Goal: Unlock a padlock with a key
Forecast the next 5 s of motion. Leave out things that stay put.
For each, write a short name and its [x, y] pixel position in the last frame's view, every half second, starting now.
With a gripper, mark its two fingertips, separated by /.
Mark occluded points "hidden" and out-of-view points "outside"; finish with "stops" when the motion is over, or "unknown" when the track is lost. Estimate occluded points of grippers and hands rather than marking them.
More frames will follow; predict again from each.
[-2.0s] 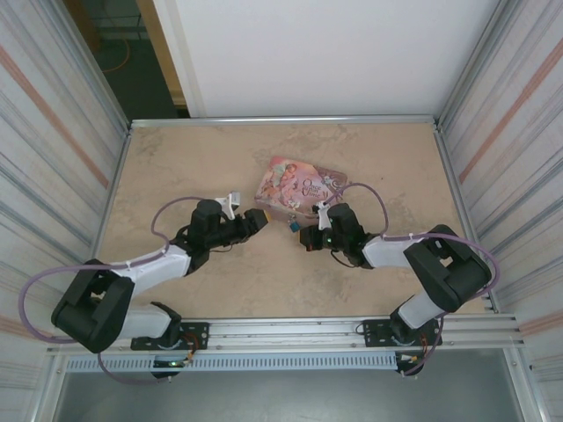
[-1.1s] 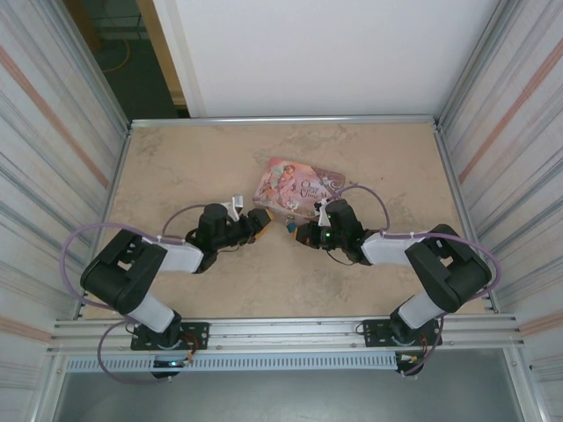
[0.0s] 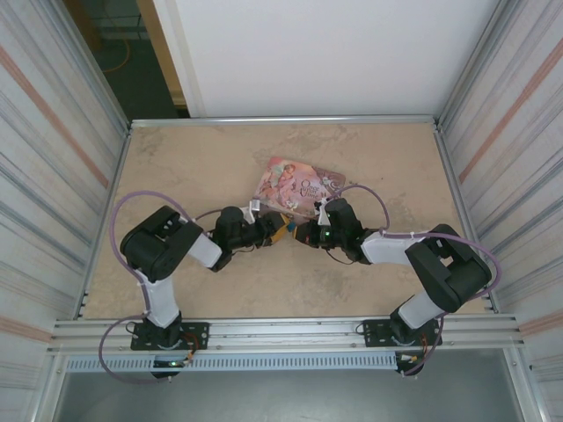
small blue padlock: [291, 225] [290, 224] [290, 224] [289, 224] [285, 225] [283, 226] [280, 227] stops
small silver key: [295, 232] [294, 231] [293, 231] [292, 231] [288, 232] [286, 232] [284, 233] [282, 235] hidden hidden hidden
robot's left gripper: [286, 227]/[289, 220] [289, 225]/[292, 219] [291, 223]/[293, 220] [290, 222]/[291, 220] [286, 223]/[286, 221] [283, 224]/[284, 222] [278, 227]/[279, 224] stops
robot's right gripper: [294, 232]/[294, 232] [293, 231]/[293, 231] [292, 230]/[292, 230] [291, 228]/[294, 230] [298, 226]/[308, 227] [301, 229]/[320, 218] [298, 246]/[311, 222] [295, 247]/[301, 229] [286, 238]/[289, 227] [283, 235]/[285, 229] [283, 233]/[283, 231]

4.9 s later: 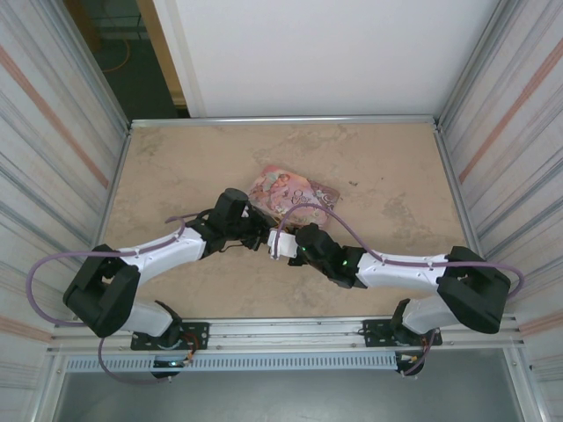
pink illustrated tin box: [292, 198] [292, 197] [292, 196] [293, 199] [296, 203] [298, 204] [301, 204] stops
small blue padlock: [277, 229] [277, 229] [276, 229] [279, 233] [287, 241] [295, 242] [301, 241] [306, 241] [305, 240] [296, 239] [296, 239]
small silver key: hidden hidden hidden hidden [291, 248] [300, 249] [306, 247] [312, 248] [307, 248] [289, 245] [289, 245]
robot's left gripper: [278, 228]/[279, 225] [278, 227]/[279, 224] [277, 226]/[278, 224] [281, 234]/[282, 232] [291, 241]/[293, 239] [288, 247]/[295, 237] [254, 219]/[267, 210] [228, 209]/[246, 201] [216, 208]/[235, 199] [210, 203]/[235, 195] [226, 202]/[247, 197]
robot's right gripper: [283, 234]/[284, 231] [282, 232]/[282, 231] [282, 231]/[282, 231] [286, 239]/[286, 239] [296, 248]/[296, 248] [301, 251]/[301, 251] [309, 246]/[309, 246] [317, 249]/[317, 249] [313, 249]/[313, 249] [316, 250]/[325, 250] [312, 243]/[332, 244]

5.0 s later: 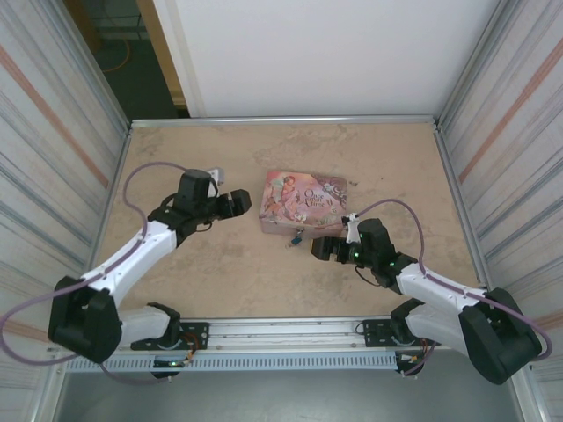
robot's left gripper: [225, 202]/[247, 197] [251, 198]/[268, 195] [262, 204]/[272, 202] [262, 211]/[270, 209] [262, 215]/[271, 212] [253, 210]/[263, 207] [257, 198]/[263, 196] [279, 199]/[282, 198] [284, 206]/[285, 206] [281, 210]/[282, 210] [281, 210]/[282, 210]
robot's right gripper: [312, 243]/[332, 244] [311, 237]/[332, 239] [311, 235]/[332, 236] [313, 227]/[334, 228] [311, 220]/[330, 218] [316, 220]/[335, 216] [319, 224]/[338, 219] [310, 229]/[326, 224] [304, 234]/[318, 228] [301, 234]/[315, 228] [299, 233]/[309, 228]

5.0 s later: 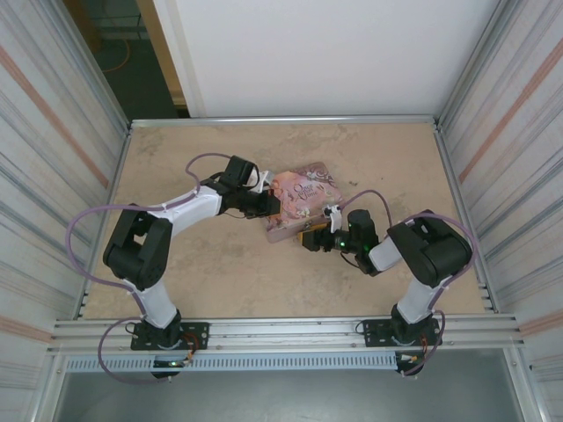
pink illustrated tin box: [298, 202] [298, 202] [299, 202] [299, 202] [300, 203] [298, 202] [294, 201] [290, 200] [289, 200] [287, 200] [282, 200]
small blue padlock: [304, 232] [304, 232] [304, 233] [305, 235] [305, 236] [306, 234] [308, 229] [311, 224] [315, 218] [323, 213] [336, 211]
small silver key: [297, 237] [297, 238] [298, 240] [299, 242] [300, 243] [302, 241] [304, 237] [307, 231] [312, 224] [319, 218] [333, 216]
robot's right gripper: [299, 233]/[309, 228] [297, 233]/[306, 227] [300, 232]/[305, 229] [303, 232]/[305, 231] [305, 231]/[305, 231] [312, 228]/[312, 228] [313, 225]/[313, 225] [313, 219]/[313, 219] [318, 213]/[318, 213] [329, 204]/[329, 204] [341, 203]/[341, 203]

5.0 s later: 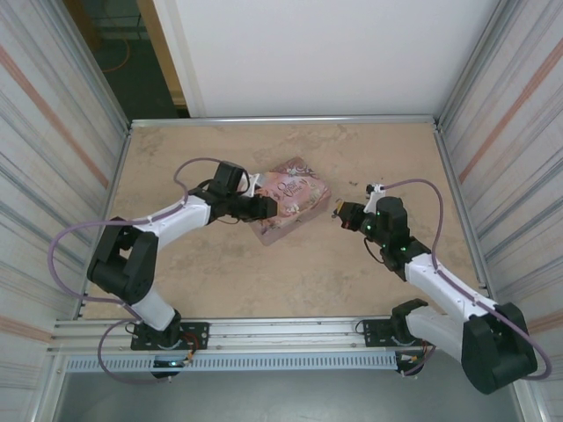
small blue padlock: [336, 211] [339, 229] [329, 258] [324, 271] [320, 274] stops
small silver key: [333, 216] [337, 230] [325, 251] [319, 262] [314, 265] stops
robot's left gripper: [271, 211]/[278, 210] [244, 202]/[255, 200] [205, 213]/[226, 210] [187, 220]/[209, 214] [188, 222]/[209, 215] [188, 222]/[210, 215] [187, 222]/[208, 215] [161, 212]/[191, 203] [147, 211]/[179, 202] [160, 199]/[191, 197] [170, 200]/[200, 201]
robot's right gripper: [341, 203]/[341, 203] [341, 220]/[341, 220] [328, 249]/[328, 249] [321, 260]/[321, 260] [316, 263]/[316, 263] [313, 264]/[316, 264] [316, 252]/[324, 251] [345, 217]/[363, 217] [376, 209]/[406, 215] [386, 205]/[416, 212] [382, 201]/[410, 206]

